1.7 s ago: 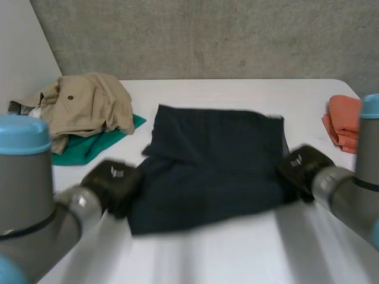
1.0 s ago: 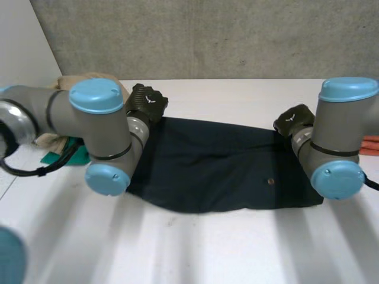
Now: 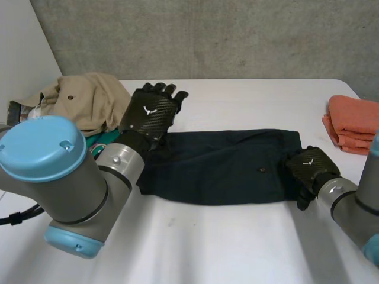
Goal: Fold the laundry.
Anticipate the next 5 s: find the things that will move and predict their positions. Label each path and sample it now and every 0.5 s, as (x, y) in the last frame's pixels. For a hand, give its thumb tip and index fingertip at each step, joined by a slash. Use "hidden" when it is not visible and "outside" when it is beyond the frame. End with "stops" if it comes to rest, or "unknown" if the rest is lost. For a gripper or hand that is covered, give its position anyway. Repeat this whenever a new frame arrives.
dark navy shorts: (224, 167) (224, 175) (223, 182) (223, 182) (223, 182) (220, 180) (220, 147) (354, 53) (357, 114) (357, 117) (357, 118)
left robot hand: (166, 148)/(187, 93) (164, 135)/(181, 72) (162, 122)/(175, 50) (197, 182)/(212, 129) (195, 141)/(211, 79) (221, 151)/(263, 82) (230, 145)/(286, 76) (243, 112)/(299, 27) (240, 126)/(294, 47) (169, 31)/(207, 8) (89, 96)/(101, 62)
right robot hand: (301, 208)/(285, 164) (251, 187)/(232, 143) (201, 166)/(178, 122) (250, 185)/(235, 137) (264, 177)/(240, 124) (247, 201)/(230, 158) (244, 161)/(232, 130) outside outside outside (309, 141)/(285, 86)

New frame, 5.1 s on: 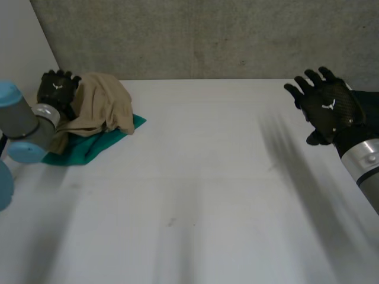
khaki shorts: (79, 109) (99, 78) (176, 158) (193, 179) (191, 176) (236, 146) (236, 147) (233, 141) (220, 117) (206, 134) (210, 165)
left robot hand: (73, 117)/(79, 78) (118, 43)/(126, 25) (195, 137)/(209, 90) (153, 132)/(164, 88) (139, 149)/(152, 131) (215, 192)/(227, 146) (167, 180)/(181, 127) (194, 192)/(205, 151) (166, 102)/(169, 83) outside (158, 120)/(170, 69)
right robot hand: (309, 141)/(285, 86) (316, 149)/(294, 93) (317, 161)/(297, 104) (281, 186)/(264, 134) (258, 192)/(247, 159) (266, 104)/(253, 78) (314, 151)/(304, 93) (279, 196)/(265, 149) (305, 82)/(294, 54) (302, 31)/(297, 13) (272, 124)/(264, 74)

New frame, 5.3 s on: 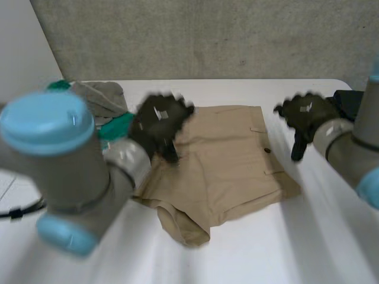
khaki shorts: (210, 165) (210, 165) (205, 166) (201, 167) (212, 183) (227, 203) (232, 187) (233, 167) (227, 167) (225, 173) (222, 178)
left robot hand: (174, 162)/(192, 109) (200, 230)/(220, 189) (170, 237)/(189, 197) (139, 244)/(157, 204) (135, 254)/(155, 214) (137, 264)/(161, 226) (157, 188)/(177, 142) (175, 116)/(192, 62) (172, 149)/(189, 88) (180, 172)/(193, 114) (188, 195)/(197, 140)
right robot hand: (296, 159)/(275, 109) (278, 206)/(259, 167) (279, 205)/(262, 171) (280, 204)/(264, 175) (296, 216)/(277, 191) (316, 231)/(294, 208) (315, 185)/(297, 149) (309, 147)/(297, 103) (302, 191)/(293, 167) (284, 194)/(271, 162) (266, 197)/(249, 158)

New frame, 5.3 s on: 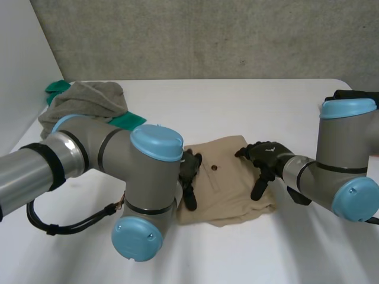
khaki shorts: (220, 182) (220, 182) (217, 171) (217, 162) (252, 116) (338, 102) (359, 104) stops
gray towel: (83, 109) (83, 109) (83, 109) (83, 109) (83, 109) (83, 109) (83, 109) (83, 109) (83, 109) (83, 108) (106, 68)
left robot hand: (192, 208)/(200, 156) (212, 133)/(245, 66) (233, 148)/(290, 77) (232, 153)/(288, 82) (232, 143)/(282, 68) (232, 128)/(283, 50) (226, 102)/(265, 23) (161, 55)/(184, 0) (86, 90)/(98, 55) (77, 115)/(83, 89) outside
right robot hand: (255, 198)/(236, 155) (254, 197)/(228, 142) (243, 193)/(226, 151) (251, 176)/(238, 142) (272, 123)/(264, 91) outside outside outside (301, 175)/(280, 124) (303, 178)/(282, 127) (308, 175)/(288, 122)

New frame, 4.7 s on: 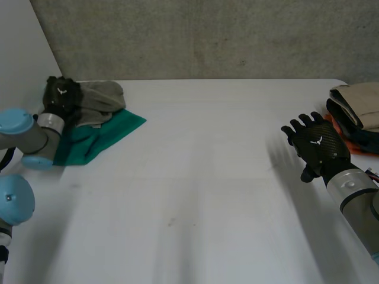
gray towel: (83, 107) (121, 41) (214, 197) (214, 197) (213, 198) (220, 127) (228, 41) (229, 85) (229, 129) (230, 164) (236, 163)
left robot hand: (76, 112)/(81, 93) outside (188, 180)/(200, 143) (198, 204)/(219, 161) (209, 227)/(237, 179) (193, 148)/(217, 110) (167, 39)/(182, 17) (172, 88)/(190, 57) (178, 137)/(198, 97) (195, 181)/(221, 140) (219, 160)/(232, 134)
right robot hand: (304, 180)/(282, 128) (310, 172)/(292, 118) (307, 172)/(293, 116) (276, 166)/(255, 115) (245, 159)/(218, 115) (250, 98)/(229, 69) (274, 32)/(263, 17) (277, 94)/(263, 69) (281, 156)/(262, 121) (284, 207)/(264, 163) (283, 187)/(268, 158)

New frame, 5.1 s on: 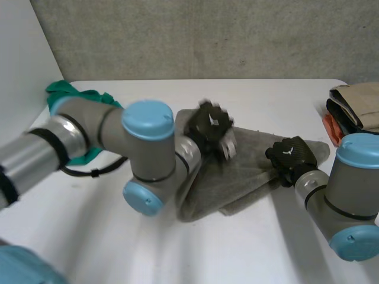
gray towel: (238, 163) (237, 159) (241, 164) (245, 148) (251, 106) (257, 64) (245, 55) (205, 98) (181, 123) stops
left robot hand: (221, 153)/(230, 130) (127, 155)/(131, 139) (144, 167)/(148, 150) (144, 161)/(148, 145) outside outside outside outside (113, 175)/(132, 135) (104, 192)/(124, 158) (106, 179)/(121, 156)
right robot hand: (282, 182)/(268, 156) (324, 139)/(309, 121) (296, 164)/(283, 125) (292, 215)/(278, 179) outside outside outside outside (280, 186)/(261, 145) (278, 184)/(262, 136) (277, 183)/(262, 135)

